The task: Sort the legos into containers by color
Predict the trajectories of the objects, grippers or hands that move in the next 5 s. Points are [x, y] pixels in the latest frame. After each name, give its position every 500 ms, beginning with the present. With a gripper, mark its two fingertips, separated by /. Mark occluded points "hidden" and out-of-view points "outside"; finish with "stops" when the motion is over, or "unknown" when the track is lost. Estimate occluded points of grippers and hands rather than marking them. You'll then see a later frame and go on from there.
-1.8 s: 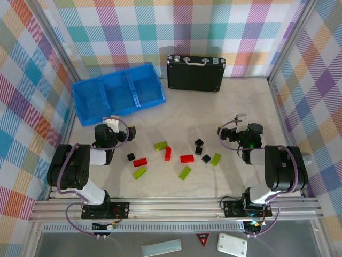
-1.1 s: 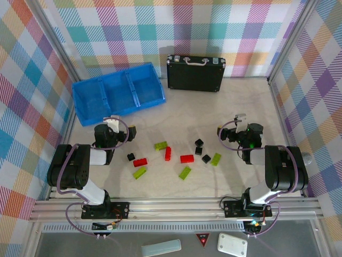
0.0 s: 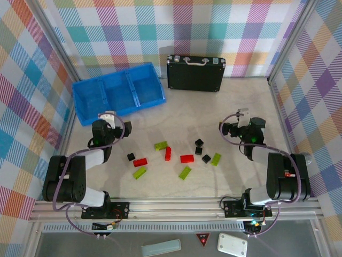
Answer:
blue three-compartment bin: [119, 94] [119, 94] [119, 94] [119, 94] [119, 94] [122, 100] [134, 107] [154, 111] [171, 111] [178, 109] [180, 108]
robot's left gripper: [110, 122]/[128, 122] [101, 109]/[118, 104] [98, 107]/[113, 101] [101, 105]/[109, 102] [104, 104]/[108, 103] [106, 110]/[110, 109] [116, 116]/[120, 116] [137, 119]/[142, 119] [155, 117]/[159, 117] [162, 116]/[166, 115] [164, 114]/[168, 113]
robot's right gripper: [222, 122]/[238, 119] [225, 116]/[241, 116] [226, 115]/[243, 114] stops

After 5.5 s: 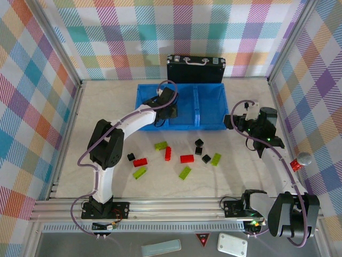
robot's left gripper: [164, 111]/[173, 111] [163, 103]/[174, 103] [134, 113]/[145, 112] [122, 120]/[133, 122] [121, 124]/[132, 125] [119, 123]/[130, 125] [118, 123]/[130, 125] [119, 123]/[130, 125] [119, 124]/[131, 126] stops
robot's right gripper: [227, 116]/[243, 115] [227, 118]/[240, 120] [219, 128]/[231, 132] [206, 144]/[219, 144] [174, 154]/[186, 146] [167, 160]/[167, 142] [167, 162]/[165, 144] [167, 163]/[168, 146] [167, 162]/[167, 147] [167, 161]/[168, 150] [169, 153]/[172, 142]

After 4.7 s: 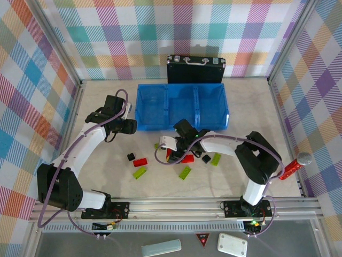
red lego brick: [169, 152] hidden hidden hidden hidden hidden [209, 117] stops
robot's right gripper: [168, 159]/[168, 148] [173, 148]/[180, 139] [196, 129]/[207, 126] [206, 122]/[217, 121] [207, 116]/[217, 115] [206, 118]/[217, 118] [204, 114]/[214, 114] [203, 115]/[216, 115] [204, 109]/[218, 109] [200, 119]/[214, 119] [201, 139]/[213, 138]

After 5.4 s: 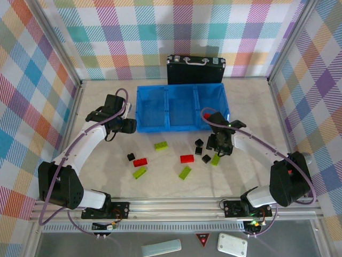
lime green lego brick: [216, 159] [216, 159] [216, 159] [215, 159] [216, 158] [212, 145] [197, 127] [185, 115] [182, 116] stops
robot's right gripper: [211, 147]/[223, 150] [215, 154]/[223, 158] [212, 156]/[220, 160] [213, 157]/[219, 160] [214, 157]/[219, 159] [209, 144]/[216, 144] [194, 125]/[200, 125] [181, 113]/[187, 113] [176, 111]/[182, 111] [177, 116]/[183, 115] [179, 115]/[185, 115]

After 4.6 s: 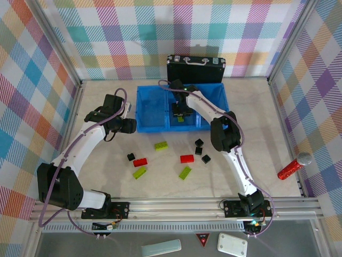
robot's right gripper: [178, 116]/[183, 115] [179, 115]/[185, 115] [179, 114]/[186, 114] [179, 107]/[187, 106] [189, 113]/[197, 112] [198, 129]/[206, 129] [197, 142]/[206, 139] [194, 143]/[203, 140] [196, 147]/[204, 143] [196, 144]/[202, 142] [195, 141]/[201, 139]

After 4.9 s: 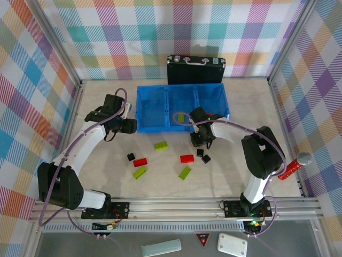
robot's left gripper: [121, 124]/[133, 126] [120, 124]/[132, 126] [118, 123]/[130, 124] [117, 122]/[129, 123] stops
robot's right gripper: [196, 143]/[201, 141] [185, 135]/[191, 132] [161, 125]/[167, 122] [152, 119]/[157, 118] [148, 117]/[154, 116] [150, 120]/[155, 119] [148, 117]/[156, 116] [145, 113]/[153, 112] [152, 126]/[161, 124] [155, 147]/[166, 144] [155, 147]/[169, 145]

